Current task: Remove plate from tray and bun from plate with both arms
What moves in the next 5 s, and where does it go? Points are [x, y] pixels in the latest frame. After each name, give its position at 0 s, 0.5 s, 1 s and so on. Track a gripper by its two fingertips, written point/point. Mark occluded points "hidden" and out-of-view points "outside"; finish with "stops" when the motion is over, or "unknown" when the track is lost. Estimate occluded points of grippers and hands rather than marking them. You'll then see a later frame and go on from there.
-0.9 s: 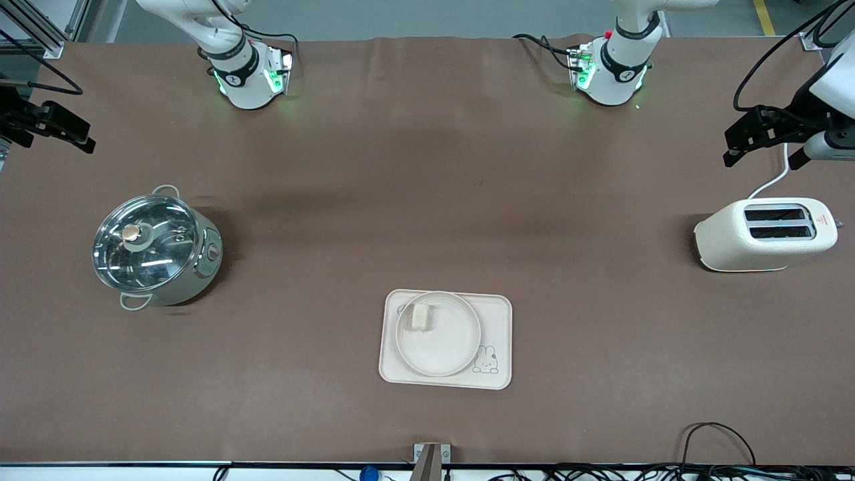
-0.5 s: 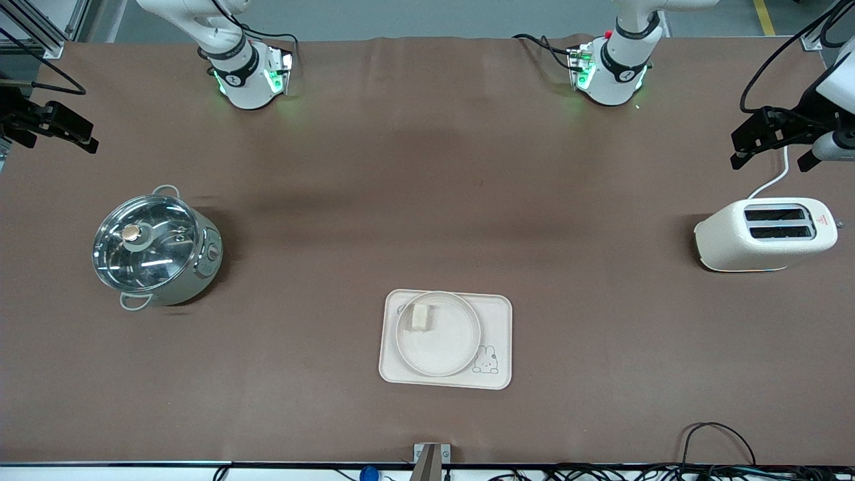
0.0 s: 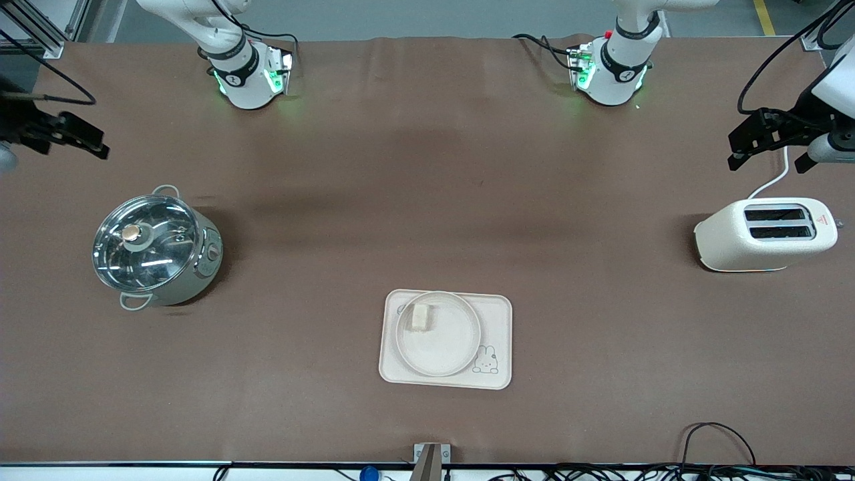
round cream plate: [438, 334] [438, 334] [438, 334] [438, 334] [438, 334] [438, 334] [437, 303] [435, 268] [434, 239] stops
small pale bun: [421, 317] [421, 317] [421, 317] [421, 317] [421, 317] [421, 317] [419, 287] [418, 254] [417, 227] stops
robot's left gripper: [732, 166]/[794, 168] [732, 166]/[794, 169] [732, 167]/[794, 169] [732, 167]/[794, 169] [732, 167]/[793, 169] [731, 167]/[793, 169] [732, 167]/[793, 169] [731, 166]/[792, 168] [724, 157]/[784, 159] [696, 156]/[750, 159] [525, 214]/[569, 211]
robot's right gripper: [51, 149]/[104, 154] [176, 223]/[214, 223] [324, 273]/[356, 277] [371, 320]/[398, 323] [385, 329]/[400, 330] [398, 330]/[401, 330] [394, 321]/[396, 321] [388, 246]/[390, 245] [397, 243]/[399, 243] [392, 245]/[405, 243] [307, 246]/[342, 243]

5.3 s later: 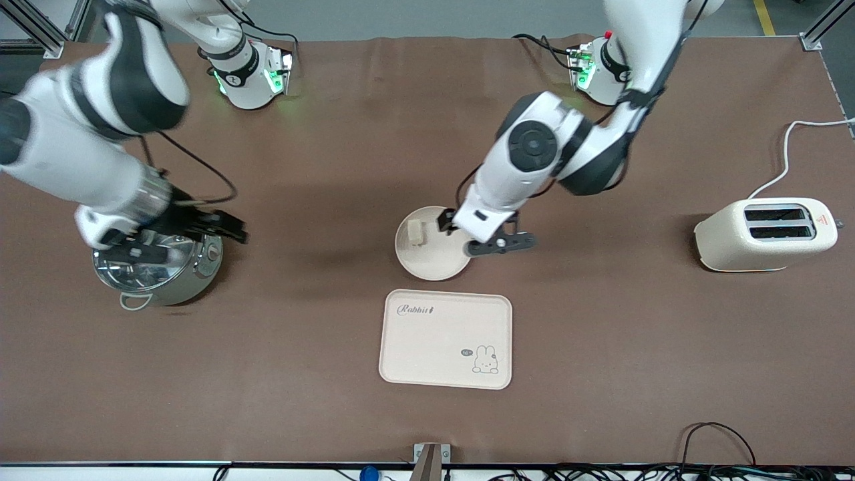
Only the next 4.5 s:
small pale bun: [417, 232] hidden hidden hidden hidden hidden hidden [601, 294] stops
robot's left gripper: [450, 230]/[490, 225] [405, 245]/[439, 240] [397, 239]/[428, 233] [407, 238]/[417, 237] [428, 242]/[430, 242] [546, 265]/[549, 266] [617, 281]/[626, 283] [602, 285]/[636, 293] [653, 277]/[700, 285] [729, 198]/[791, 203]
robot's right gripper: [204, 237]/[244, 238] [69, 180]/[117, 184] [35, 168]/[84, 172] [40, 170]/[90, 172] [38, 170]/[88, 173] [41, 169]/[91, 172] [41, 168]/[91, 171] [44, 164]/[93, 167] stops

